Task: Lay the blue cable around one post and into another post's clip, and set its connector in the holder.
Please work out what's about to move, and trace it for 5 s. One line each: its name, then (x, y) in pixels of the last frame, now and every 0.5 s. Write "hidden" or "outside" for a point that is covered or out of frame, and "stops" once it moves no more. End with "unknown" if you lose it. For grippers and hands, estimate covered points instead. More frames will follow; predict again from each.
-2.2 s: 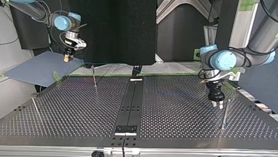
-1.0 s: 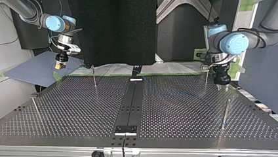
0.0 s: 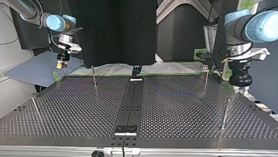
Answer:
robot's left gripper: (241, 93) (258, 102) (271, 110) (255, 101) (242, 91) (234, 82) (237, 80) (239, 79) stops

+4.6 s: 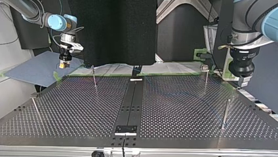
blue cable: (151, 88) (151, 88) (151, 88) (152, 87) (153, 85) (154, 84) stops
robot's left gripper: (239, 80) (239, 80) (232, 77) (214, 72) (186, 64) (176, 54) (170, 39) (161, 35) (150, 37) (137, 39) (130, 33)
robot's right gripper: (64, 66) (64, 66) (65, 65) (66, 64) (68, 59) (68, 56) (72, 52) (71, 53) (72, 53) (75, 52) (75, 54)

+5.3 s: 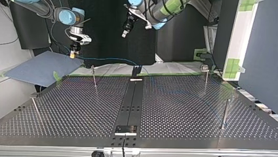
robot's left gripper: (124, 34) (118, 39) (118, 46) (116, 53) (114, 58) (114, 53) (118, 56) (121, 57) (122, 61) stops

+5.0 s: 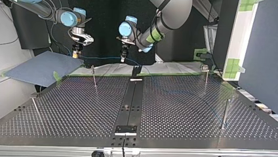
robot's left gripper: (122, 61) (122, 61) (121, 60) (121, 61) (121, 61) (119, 60) (111, 61) (109, 61) (106, 60) (105, 60) (103, 60)
robot's right gripper: (77, 55) (77, 55) (75, 55) (75, 55) (75, 55) (73, 55) (69, 55) (64, 55) (66, 56) (63, 56) (58, 58)

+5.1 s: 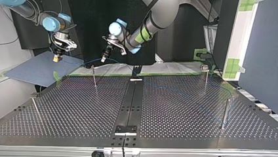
blue cable: (151, 85) (152, 85) (152, 85) (153, 85) (153, 86) (153, 88) stops
robot's left gripper: (102, 61) (101, 59) (98, 60) (99, 62) (99, 63) (99, 65) (101, 65) (103, 67) stops
robot's right gripper: (58, 59) (62, 59) (64, 60) (65, 61) (66, 62) (66, 62) (67, 63) stops

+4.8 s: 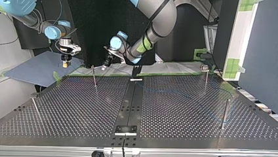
robot's left gripper: (103, 68) (102, 68) (95, 62) (101, 55) (104, 49) (99, 42) (99, 39) (106, 41) (114, 47) (125, 49) (135, 48)

